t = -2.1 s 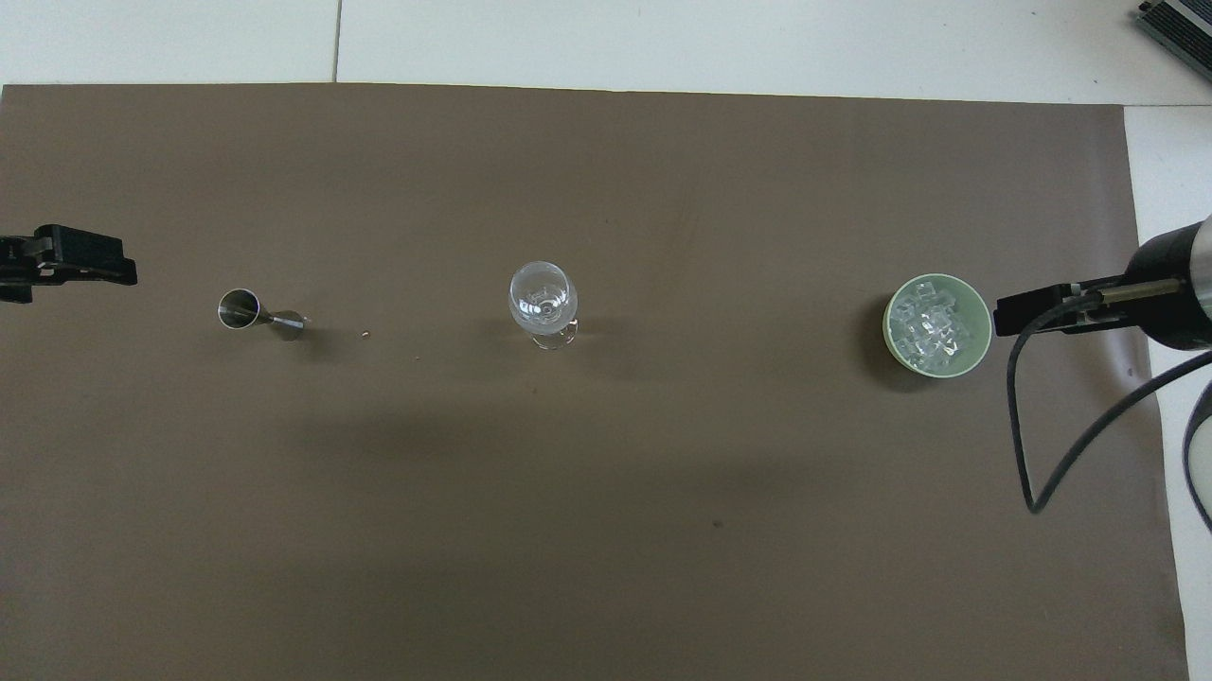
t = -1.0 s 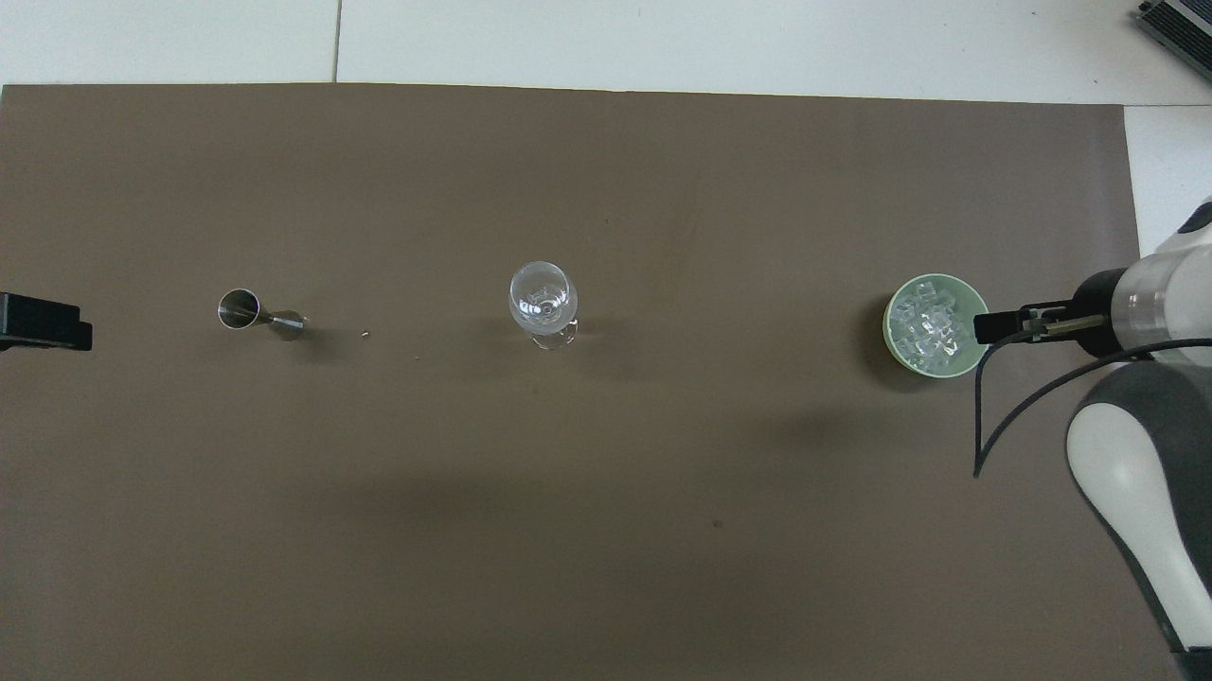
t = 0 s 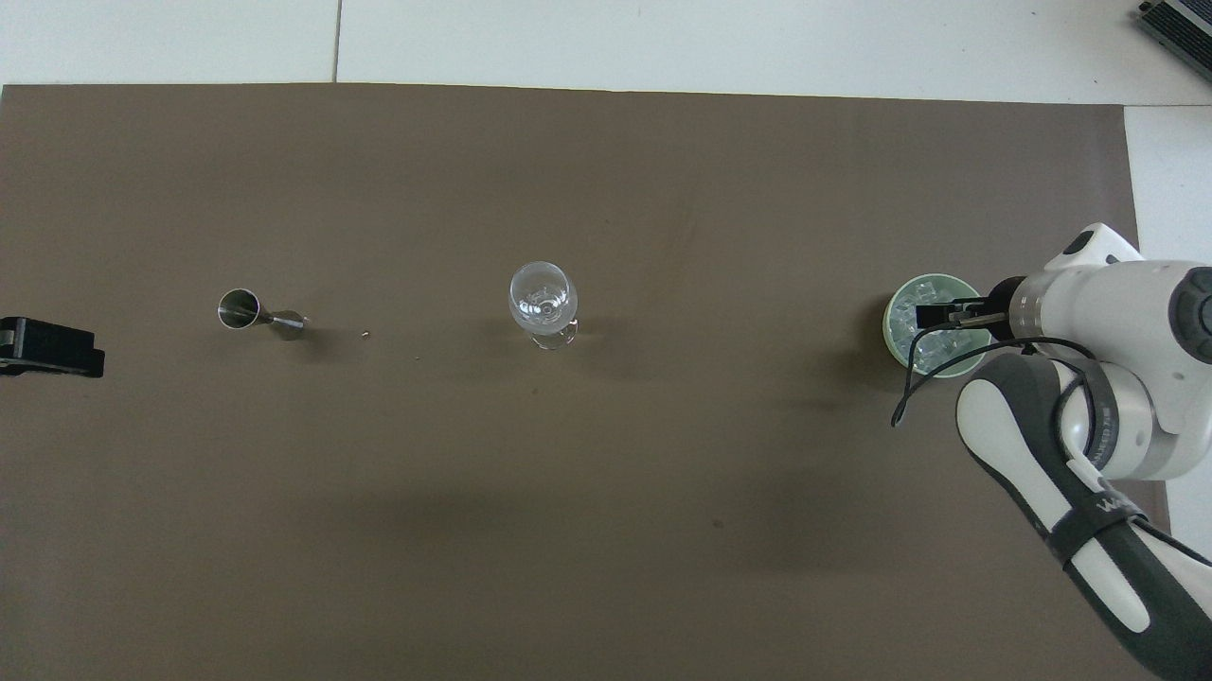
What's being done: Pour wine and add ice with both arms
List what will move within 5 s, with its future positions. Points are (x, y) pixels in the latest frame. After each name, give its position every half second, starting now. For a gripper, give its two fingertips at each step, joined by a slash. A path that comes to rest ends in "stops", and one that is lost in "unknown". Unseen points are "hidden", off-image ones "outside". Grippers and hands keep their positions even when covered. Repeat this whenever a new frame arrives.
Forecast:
clear ice cube: (932, 329) (932, 329) (932, 329) (932, 328) (932, 327) (936, 322) (943, 256) (903, 186) (780, 166) (620, 183) (556, 214)
robot's right gripper: (992, 305)/(923, 312) (979, 317)/(913, 324) (971, 320)/(912, 325) (964, 319)/(917, 324) (956, 320)/(922, 323) (951, 314)/(931, 316) (962, 249)/(939, 251) (942, 170)/(915, 171) (828, 150)/(800, 147) (670, 191)/(641, 186) (612, 222)/(583, 214)

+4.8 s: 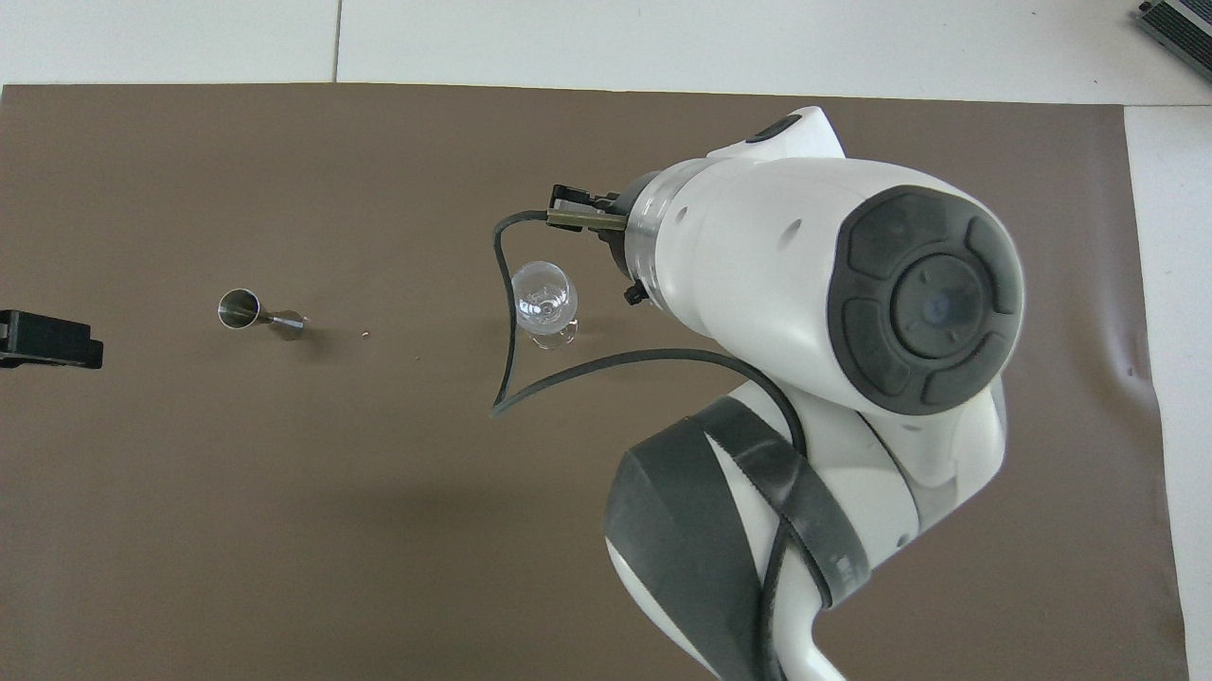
clear ice cube: (564, 204) (545, 227) (493, 272) (506, 289) (515, 284) (522, 275) (527, 278) (525, 290) (530, 294) (542, 303) (542, 303)
robot's right gripper: (623, 216)/(594, 209) (598, 241)/(571, 231) (541, 278)/(514, 267) (549, 294)/(524, 284) (553, 285)/(529, 274) (557, 269)/(534, 259) (556, 278)/(534, 268) (557, 291)/(535, 282) (569, 296)/(524, 278) (618, 280)/(552, 252) (789, 298)/(703, 272)

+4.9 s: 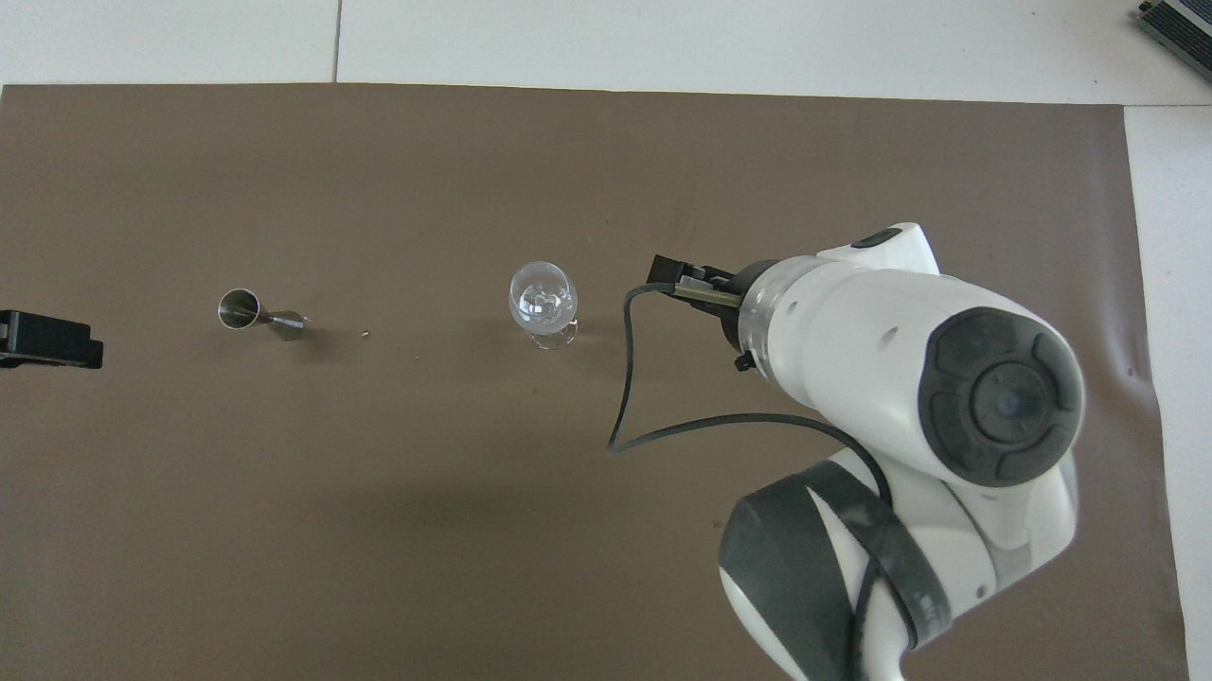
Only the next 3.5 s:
robot's right gripper: (768, 302)/(682, 274) (918, 271)/(829, 255) (1011, 280)/(920, 264) (1090, 279)/(986, 266) (1140, 267)/(1031, 256) (1112, 292)/(1010, 280) (1114, 320)/(1013, 308) (1116, 320)/(1016, 307)

